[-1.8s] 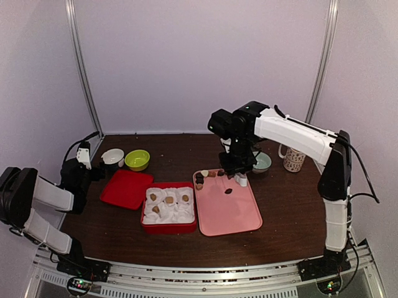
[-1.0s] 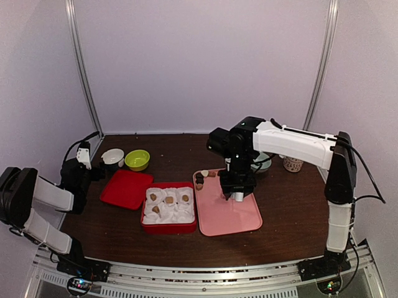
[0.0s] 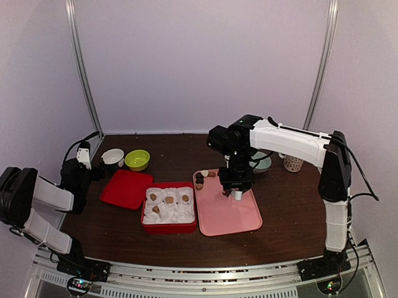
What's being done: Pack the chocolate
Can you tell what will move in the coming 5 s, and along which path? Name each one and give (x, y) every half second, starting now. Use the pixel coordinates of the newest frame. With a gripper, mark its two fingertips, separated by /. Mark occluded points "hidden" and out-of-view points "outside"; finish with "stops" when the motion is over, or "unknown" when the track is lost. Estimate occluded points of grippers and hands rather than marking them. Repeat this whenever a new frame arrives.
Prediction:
robot's right gripper: (229, 194)/(239, 193) (228, 193)/(240, 191) (228, 193)/(239, 190) (228, 198)/(239, 195) (230, 199)/(239, 196) (231, 197)/(239, 194) (230, 190)/(241, 187) (229, 185)/(239, 182) (232, 189)/(241, 186) stops

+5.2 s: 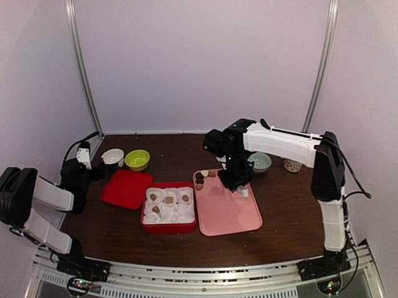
metal tongs with white handle: (238, 189) (237, 186) (231, 183) (227, 185) (231, 196) (239, 207) (247, 206) (256, 194) (258, 200) (251, 199) (250, 198)
dark oval chocolate: (232, 190) (231, 188) (216, 204) (211, 220) (224, 227) stops
robot's right gripper: (234, 189)/(240, 186) (234, 187)/(240, 185) (232, 186)/(238, 183) (222, 185)/(227, 182) (234, 202)/(241, 199) (231, 212)/(239, 210) (242, 210)/(248, 209) (254, 197)/(259, 197) (262, 194)/(266, 193) (248, 202)/(252, 200) (249, 200)/(252, 198)

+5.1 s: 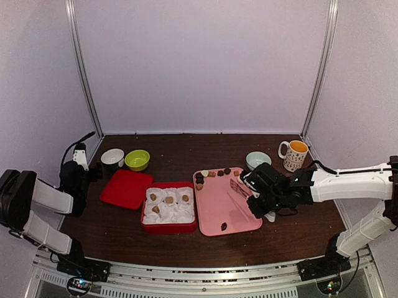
metal tongs with white handle: (251, 199) (250, 198) (243, 196) (236, 195) (230, 195) (225, 195) (223, 195) (223, 194) (224, 195) stops
robot's left gripper: (76, 159)/(97, 159) (69, 148)/(90, 140) (105, 171)/(115, 161) (163, 173)/(170, 159) (202, 184)/(208, 166) (201, 177)/(204, 162) (200, 174)/(201, 166) (200, 173)/(202, 165) (200, 173)/(202, 165) (200, 173)/(202, 165) (196, 177)/(200, 161)
robot's right gripper: (251, 204)/(255, 202) (250, 204)/(254, 202) (245, 200)/(249, 198) (229, 199)/(232, 196) (223, 196)/(227, 193) (221, 199)/(225, 196) (219, 199)/(223, 196) (218, 200)/(225, 194) (219, 200)/(228, 194) (220, 200)/(224, 197) (224, 202)/(228, 200)

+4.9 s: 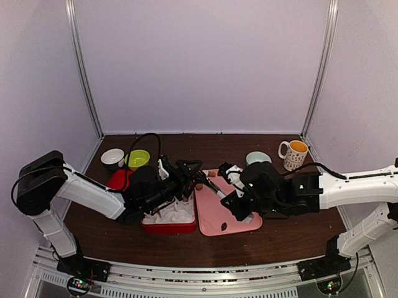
metal tongs with white handle: (225, 196) (237, 203) (247, 217) (251, 231) (249, 233) (249, 232) (244, 227) (228, 217) (212, 206) (201, 208) (191, 214)
dark oval chocolate: (224, 227) (224, 227) (224, 227) (224, 227) (224, 227) (225, 225) (221, 218) (202, 206) (184, 193) (174, 195) (167, 202)
robot's left gripper: (199, 176)/(202, 162) (182, 177)/(189, 161) (173, 177)/(184, 165) (171, 178)/(185, 167) (170, 177)/(184, 167) (169, 176)/(182, 165) (168, 175)/(182, 165) (164, 175)/(178, 165) (130, 164)/(144, 153) (118, 173)/(133, 163) (117, 174)/(133, 165)
robot's right gripper: (223, 202)/(226, 199) (237, 207)/(241, 204) (250, 225)/(254, 220) (252, 238)/(258, 231) (249, 240)/(255, 232) (250, 239)/(255, 232) (253, 235)/(257, 230) (249, 223)/(254, 217) (217, 209)/(222, 203) (195, 217)/(199, 212) (190, 222)/(194, 217)

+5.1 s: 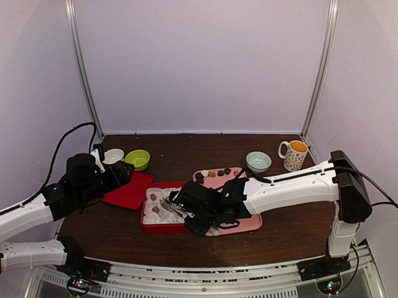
metal tongs with white handle: (188, 216) (190, 211) (195, 199) (209, 182) (231, 184) (244, 189) (253, 193) (253, 188) (253, 185) stops
dark oval chocolate: (165, 204) (165, 205) (165, 209) stops
robot's left gripper: (117, 174)/(133, 166) (116, 174)/(133, 166) (115, 173)/(133, 166) (107, 161)/(128, 163) (86, 159)/(110, 162) (77, 157)/(100, 159) (78, 157)/(101, 157) stops
robot's right gripper: (190, 223)/(194, 218) (190, 223)/(195, 217) (190, 220)/(195, 214) (209, 190)/(216, 185) (234, 195)/(241, 190) (248, 193)/(255, 189) (254, 201)/(260, 197) (252, 195)/(259, 191) (254, 193)/(262, 188) stops

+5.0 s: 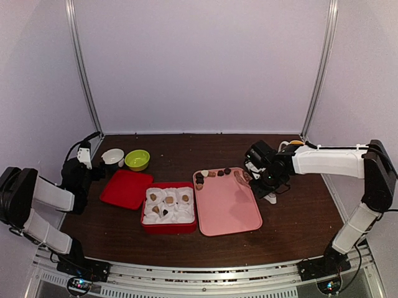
metal tongs with white handle: (254, 185) (253, 184) (235, 190) (221, 202) (215, 208) (213, 207) (214, 203) (224, 184) (251, 169) (251, 167) (251, 165)
white oval chocolate: (241, 179) (240, 177) (212, 180) (192, 193) (186, 202) (185, 202) (185, 212) stops
robot's right gripper: (256, 192)/(263, 188) (255, 189)/(260, 186) (238, 185)/(241, 182) (223, 213)/(226, 208) (217, 214)/(220, 209) (216, 212)/(219, 207) (216, 211)/(220, 205) (226, 189)/(231, 183) (250, 176)/(256, 173) (250, 174)/(256, 171) (251, 172)/(258, 169)

